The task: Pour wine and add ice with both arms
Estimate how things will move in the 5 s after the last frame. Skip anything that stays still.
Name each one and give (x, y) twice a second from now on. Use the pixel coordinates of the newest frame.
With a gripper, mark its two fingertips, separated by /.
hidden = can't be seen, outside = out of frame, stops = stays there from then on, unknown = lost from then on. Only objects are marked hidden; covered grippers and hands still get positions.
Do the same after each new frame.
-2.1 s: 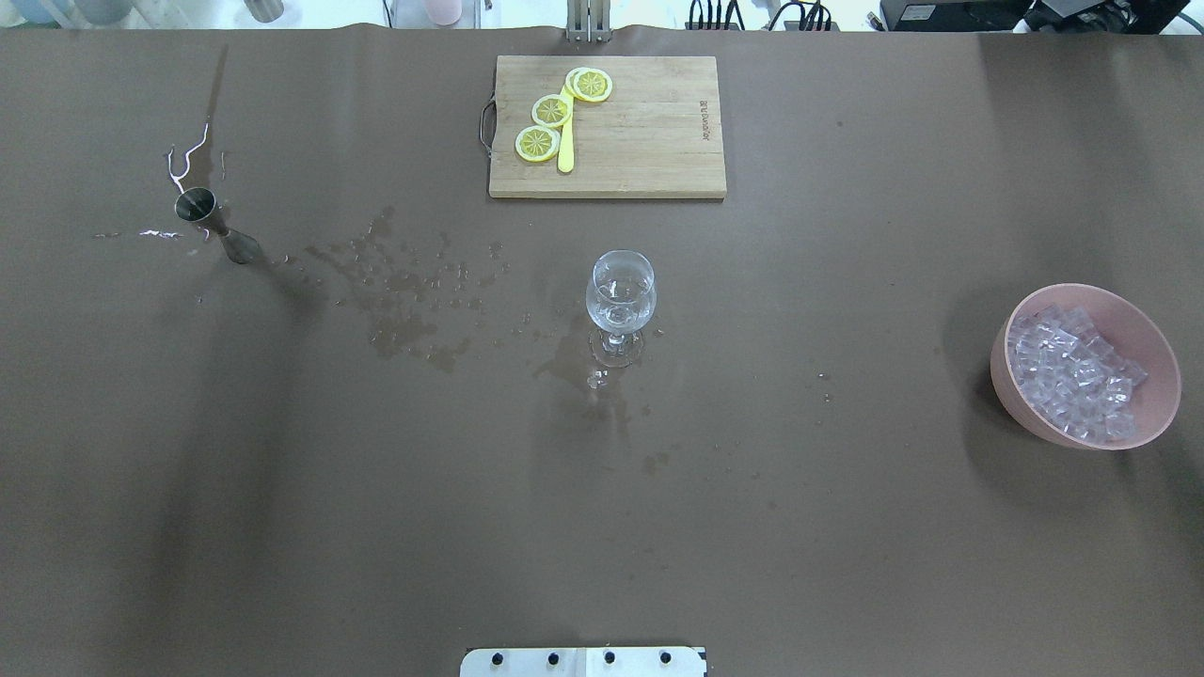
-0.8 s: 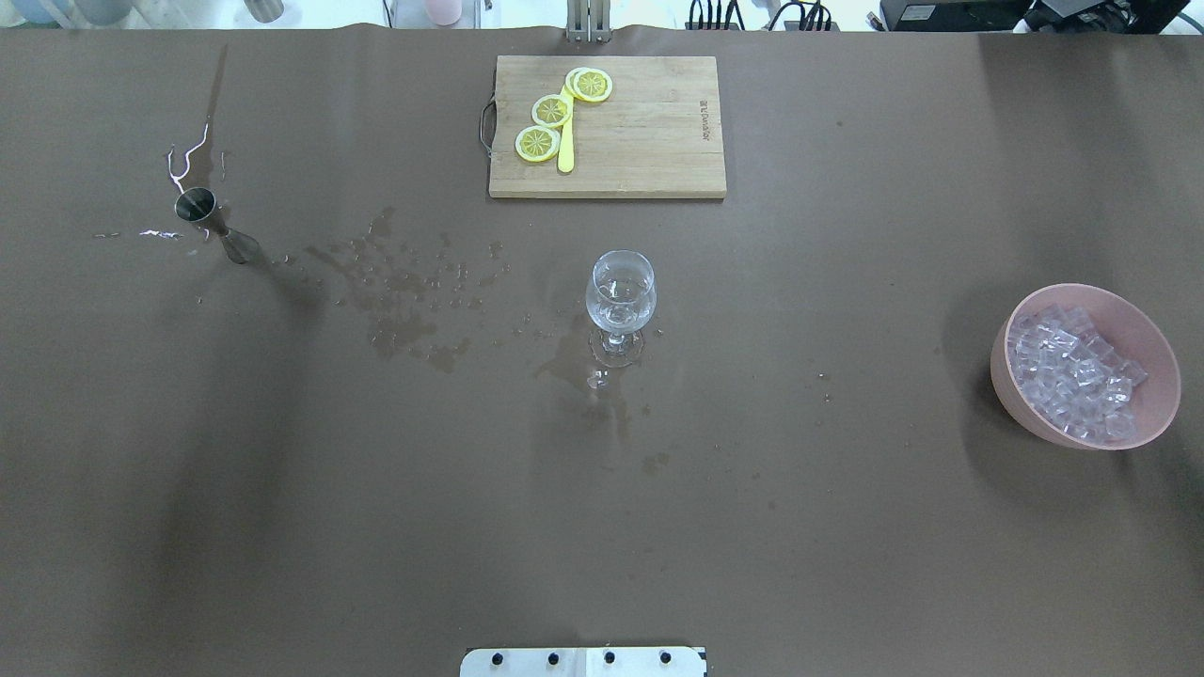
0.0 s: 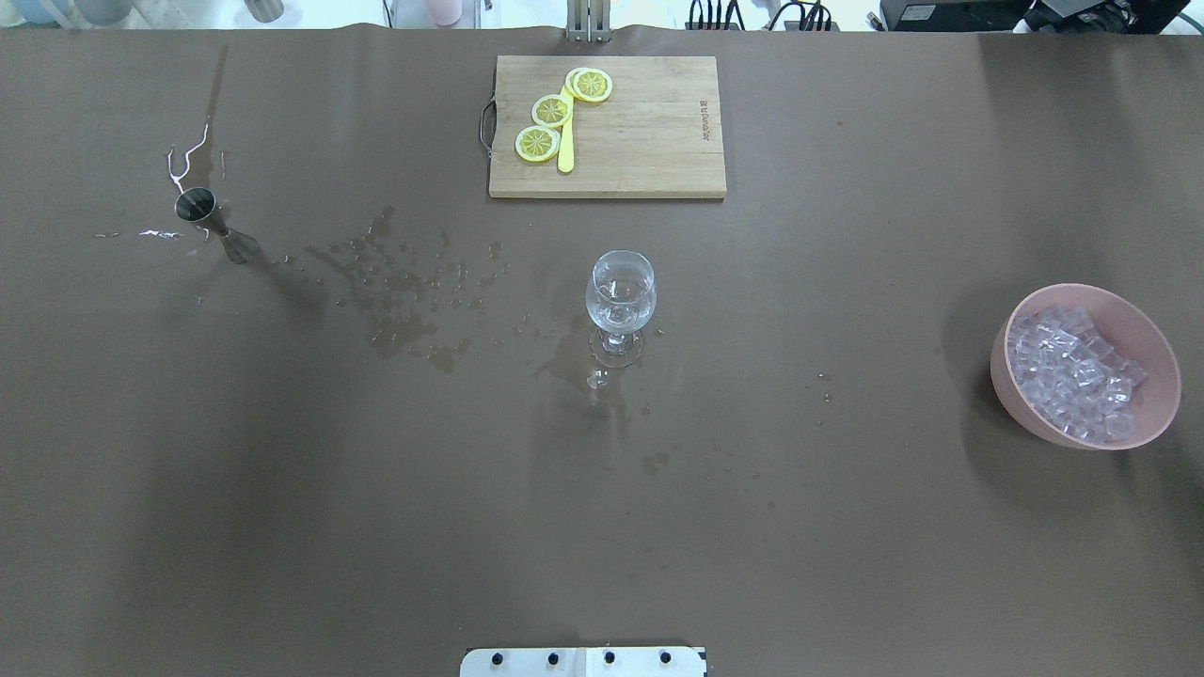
robot's left gripper: outside outside (27, 216)/(114, 203) (110, 253)/(193, 237) (145, 261)/(222, 246) (191, 249)/(264, 235) (185, 255)/(258, 242) (181, 252)/(253, 239) (184, 220)/(255, 206) stops

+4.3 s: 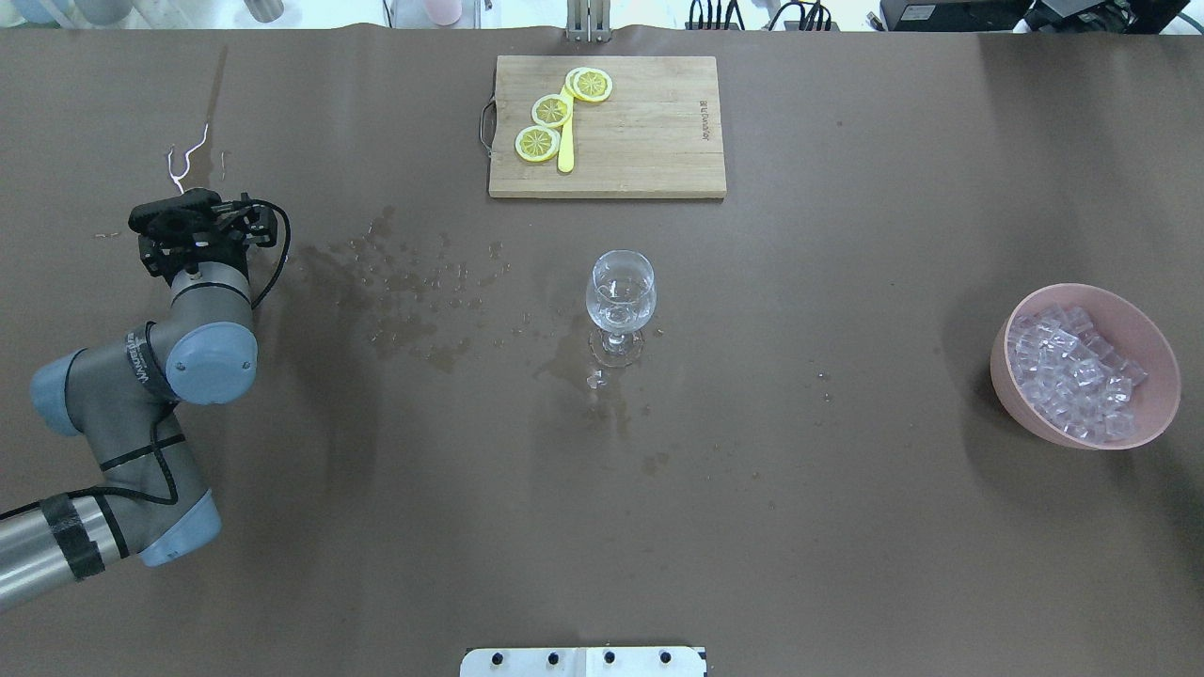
steel jigger: (220, 228) (214, 216) (208, 204) (201, 192) (282, 170) (366, 150) (496, 198) (555, 224) hidden hidden hidden
robot's left gripper: (175, 215)/(246, 200) (178, 220)/(246, 205) (196, 214)/(230, 206) (202, 189)/(217, 186) (221, 145)/(238, 141) (376, 151)/(394, 150) (507, 208)/(525, 210) (558, 237)/(577, 240) (582, 286)/(600, 289) (606, 306)/(625, 311) (601, 312)/(619, 318)

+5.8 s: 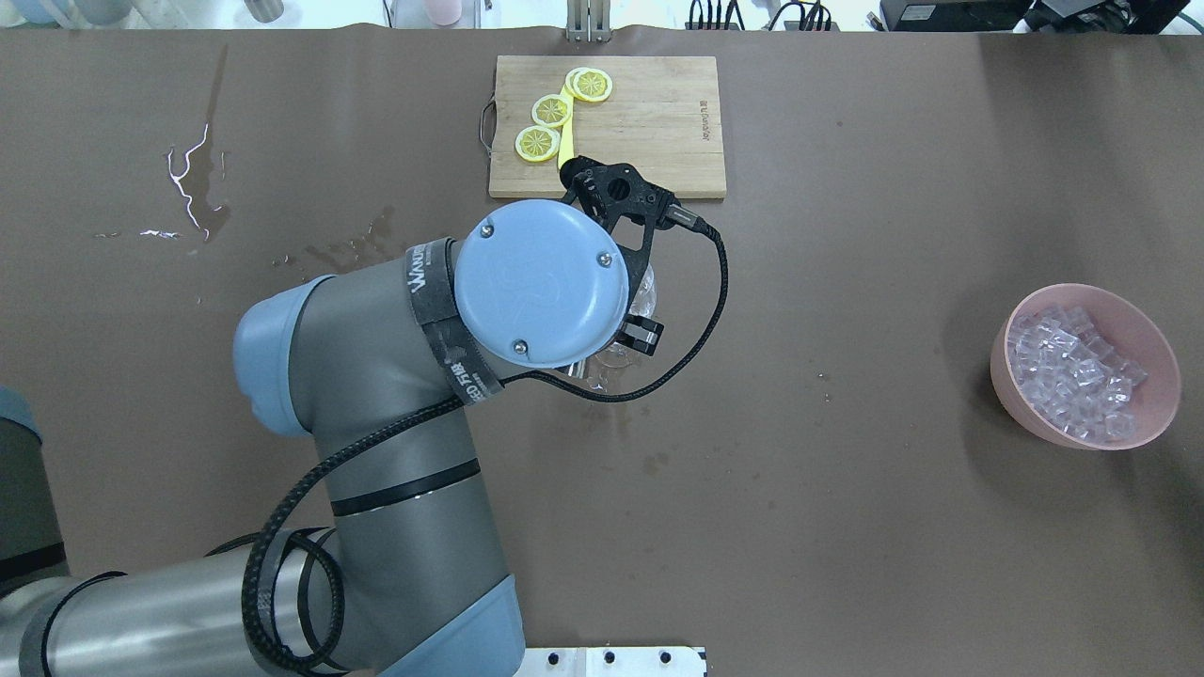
steel jigger: (593, 316) (587, 304) hidden hidden hidden hidden (538, 207) (440, 156) (274, 101) (221, 122) (238, 166)
robot's left gripper: (582, 312)/(600, 320) (574, 297)/(591, 305) (575, 290)/(593, 300) (563, 295)/(580, 307) (572, 275)/(588, 288) (567, 271)/(583, 284) (550, 233)/(568, 244) (454, 167)/(473, 175) (279, 106)/(301, 111) (212, 113)/(233, 112) (254, 168)/(272, 163)

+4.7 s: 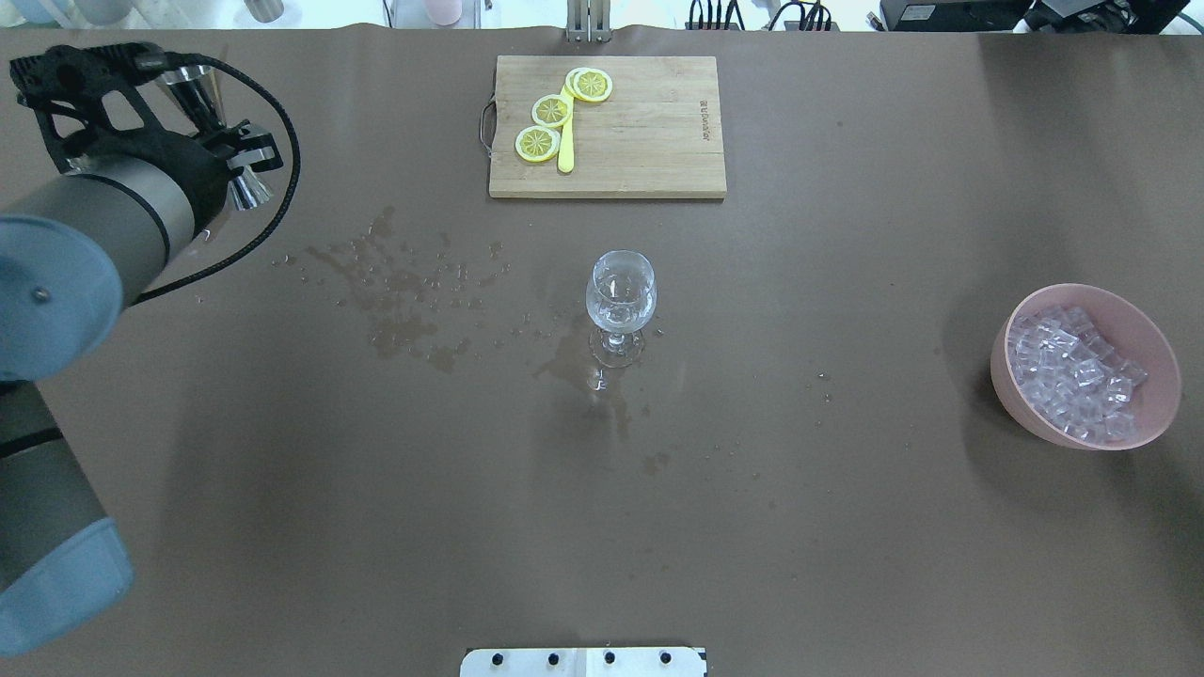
steel jigger: (218, 137) (249, 183) (280, 229) (295, 248) (307, 255) (312, 263) (323, 275) stops
robot's left gripper: (229, 133)/(248, 131) (261, 185)/(278, 180) (283, 223)/(298, 218) (288, 233)/(303, 229) (300, 235)/(315, 231) (305, 247)/(320, 243) (309, 252)/(326, 246) (297, 259)/(342, 245) (277, 268)/(349, 246) (242, 270)/(323, 252) (211, 230)/(301, 233)

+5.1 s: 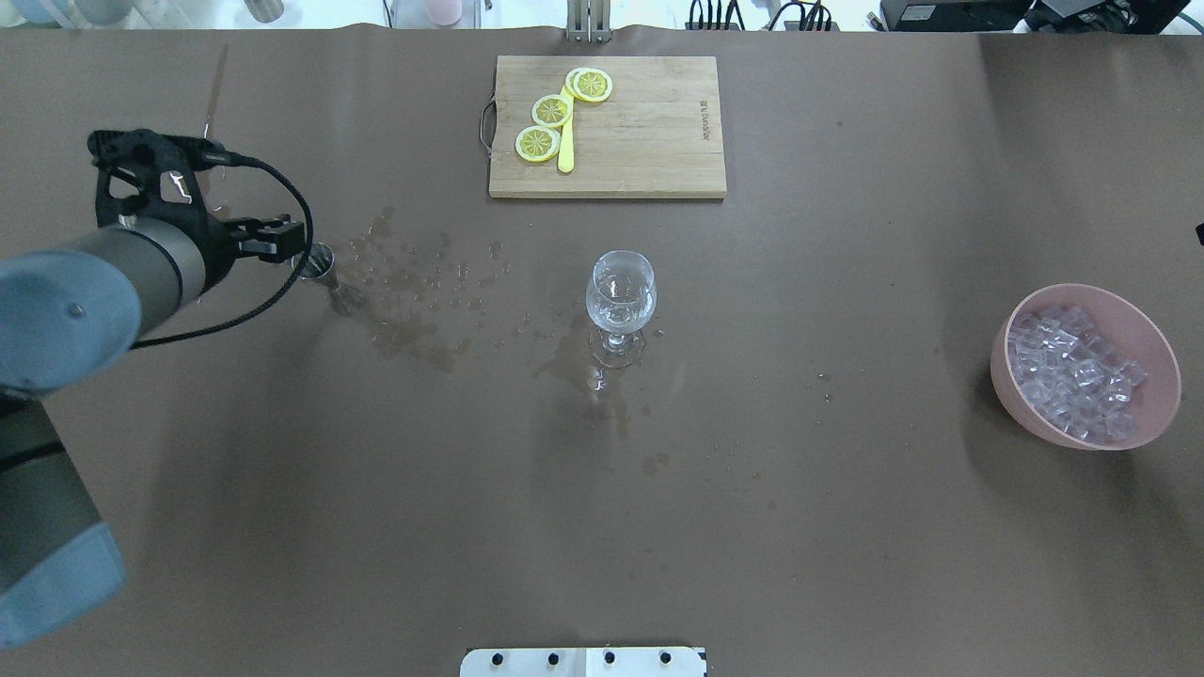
clear ice cube: (1080, 382) (1080, 382) (1080, 382) (1080, 382) (1080, 382) (1080, 382) (1072, 352) (1041, 289) (875, 203) (707, 239) (648, 260)
robot's left gripper: (189, 212)/(280, 220) (72, 128)/(162, 145) (35, 81)/(123, 102) (33, 78)/(120, 100) (34, 77)/(121, 99) (34, 75)/(121, 97) (31, 71)/(119, 93) (13, 60)/(102, 81) outside/(36, 60) outside outside
robot's right gripper: outside (1110, 297)/(1185, 287) (1076, 351)/(1148, 336) (1061, 370)/(1127, 353) (1067, 376)/(1110, 363) (1076, 377)/(1104, 368) (1083, 358)/(1102, 352) (1046, 277)/(1065, 271) (869, 200)/(889, 200) (691, 231)/(712, 235) (643, 250)/(664, 254)

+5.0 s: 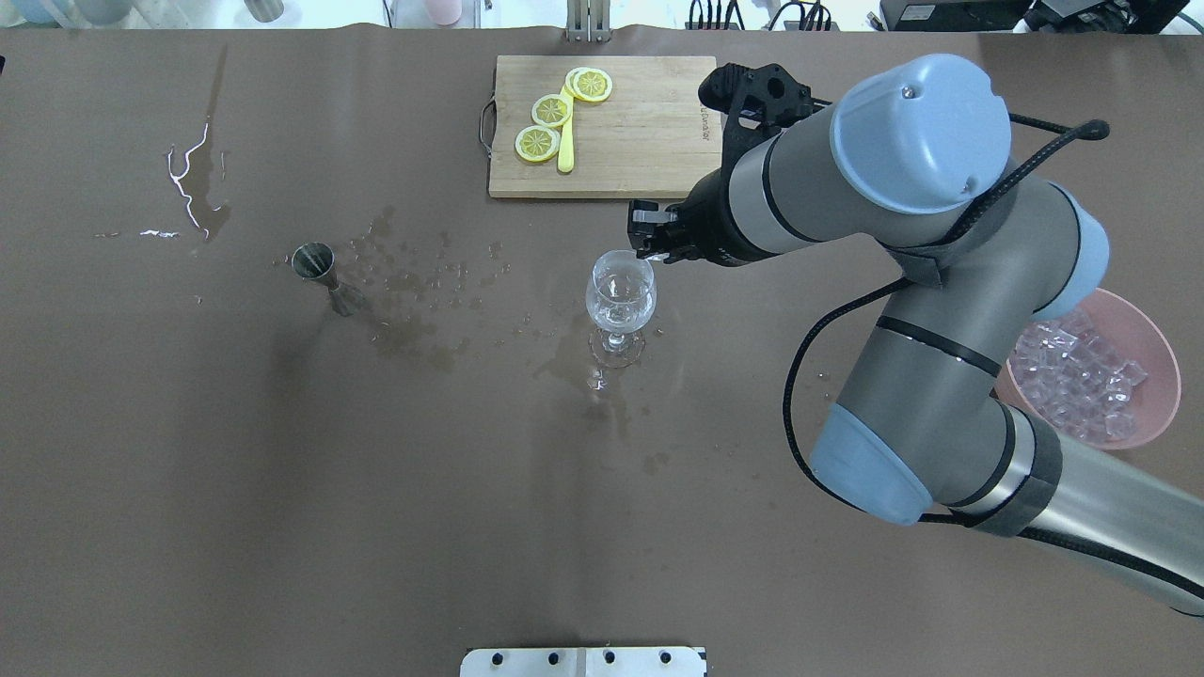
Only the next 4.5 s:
clear ice cube: (649, 258) (630, 282) (618, 299) stops
robot's right gripper: (646, 249)/(667, 252) (624, 261)/(645, 264) (602, 259)/(672, 267) (747, 210)/(830, 222) (1022, 207)/(1106, 194) outside outside outside outside outside

